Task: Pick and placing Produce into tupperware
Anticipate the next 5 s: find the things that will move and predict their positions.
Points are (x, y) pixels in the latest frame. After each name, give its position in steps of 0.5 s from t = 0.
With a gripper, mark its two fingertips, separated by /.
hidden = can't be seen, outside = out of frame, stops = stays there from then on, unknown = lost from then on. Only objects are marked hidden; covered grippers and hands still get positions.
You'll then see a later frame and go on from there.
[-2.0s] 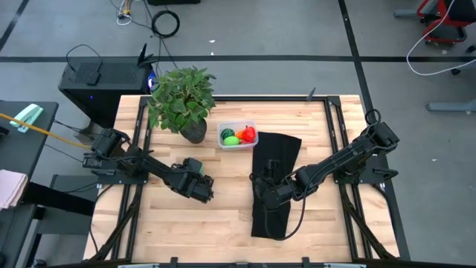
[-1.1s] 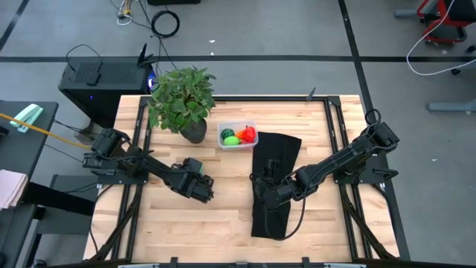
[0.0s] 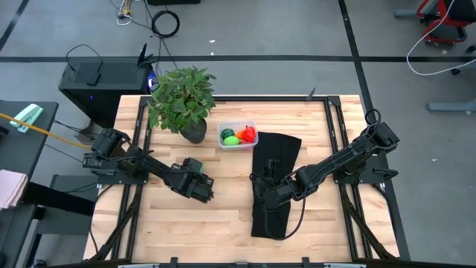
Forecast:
green toy vegetable: (198, 172) (209, 171) (220, 169) (231, 166) (238, 153) (241, 142) (239, 139) (237, 134) (235, 131) stops
robot's left gripper: (193, 171)/(204, 175) (195, 170)/(205, 175) (212, 172)/(221, 178) (230, 163)/(238, 172) (233, 149)/(241, 157) (238, 140)/(246, 149) (235, 134)/(241, 143) (233, 128)/(238, 137) (231, 125)/(239, 136) (237, 142)/(245, 153) (234, 154)/(243, 163)

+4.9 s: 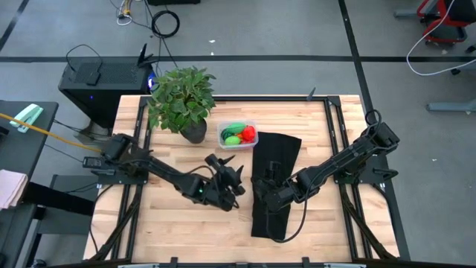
robot's left gripper: (235, 155)/(243, 164) (250, 164)/(253, 173) (238, 187)/(236, 193) (207, 176)/(206, 182) (196, 174)/(194, 179) (191, 173)/(190, 177) (197, 161)/(196, 164) (193, 153)/(193, 157) (189, 155)/(189, 159) (180, 150)/(180, 153) (176, 148)/(176, 151)

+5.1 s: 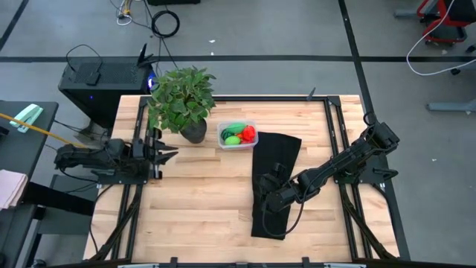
robot's left gripper: (178, 149)/(178, 152) (181, 151)/(181, 154) (183, 153)/(183, 155) stops
robot's right gripper: (255, 192)/(260, 178) (255, 192)/(260, 178) (255, 191)/(260, 177) (253, 186)/(257, 174) (271, 158)/(271, 158) (292, 171)/(292, 171) (289, 161)/(289, 161) (297, 151)/(297, 151) (317, 146)/(317, 146) (313, 148)/(313, 148) (305, 151)/(305, 151)

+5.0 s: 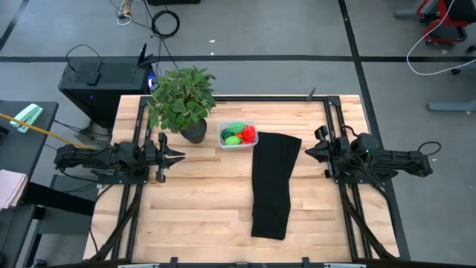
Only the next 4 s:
robot's right gripper: (305, 151)/(305, 151) (298, 152)/(298, 152) stops

